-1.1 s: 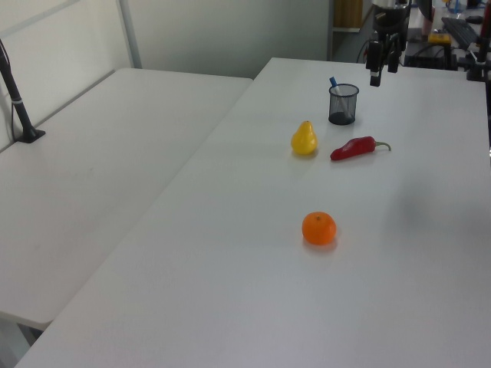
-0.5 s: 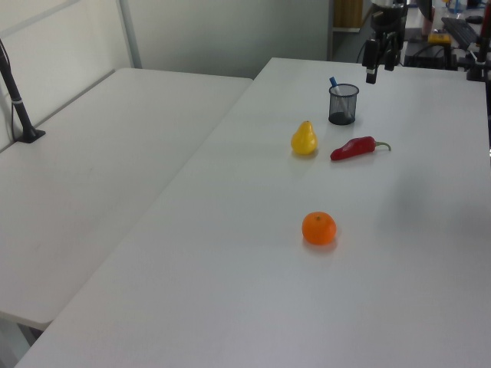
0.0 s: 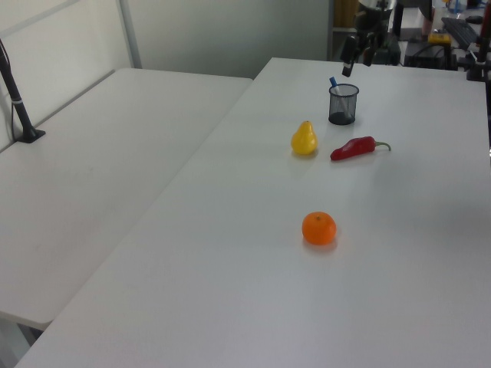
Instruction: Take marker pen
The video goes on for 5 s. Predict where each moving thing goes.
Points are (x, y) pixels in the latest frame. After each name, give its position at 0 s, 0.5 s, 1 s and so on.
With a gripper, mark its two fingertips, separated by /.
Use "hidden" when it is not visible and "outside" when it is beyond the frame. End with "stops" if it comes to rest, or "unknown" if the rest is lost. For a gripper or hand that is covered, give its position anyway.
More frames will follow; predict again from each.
white marker pen with blue cap: (340, 99) (340, 99) (340, 99) (340, 99) (340, 99) (340, 99) (340, 96) (341, 87) (341, 64) (342, 65) (347, 92)
gripper: (365, 66)/(346, 76) (358, 50)/(337, 58) (354, 58)/(334, 65) (343, 66)/(323, 74) (335, 76)/(319, 83) (329, 80)/(324, 82) (329, 80)/(326, 82) (329, 71)/(326, 72) (329, 40)/(326, 42) (328, 38)/(325, 39) (327, 76)/(324, 77)

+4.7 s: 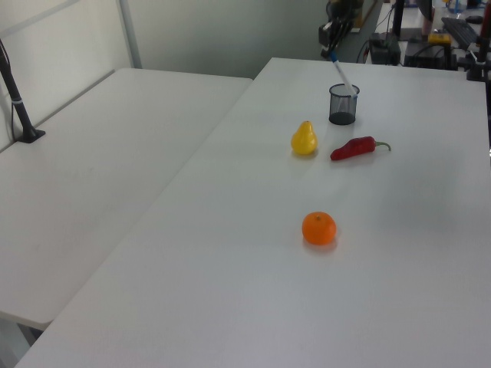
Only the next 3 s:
white marker pen with blue cap: (343, 74) (350, 106) (354, 152) (356, 172) (354, 188) stops
gripper: (327, 55)/(324, 56) (327, 91)/(324, 93) (328, 142)/(326, 144) (330, 169)/(328, 172) (331, 166)/(326, 177) (329, 128)/(319, 145) (354, 76)/(342, 90)

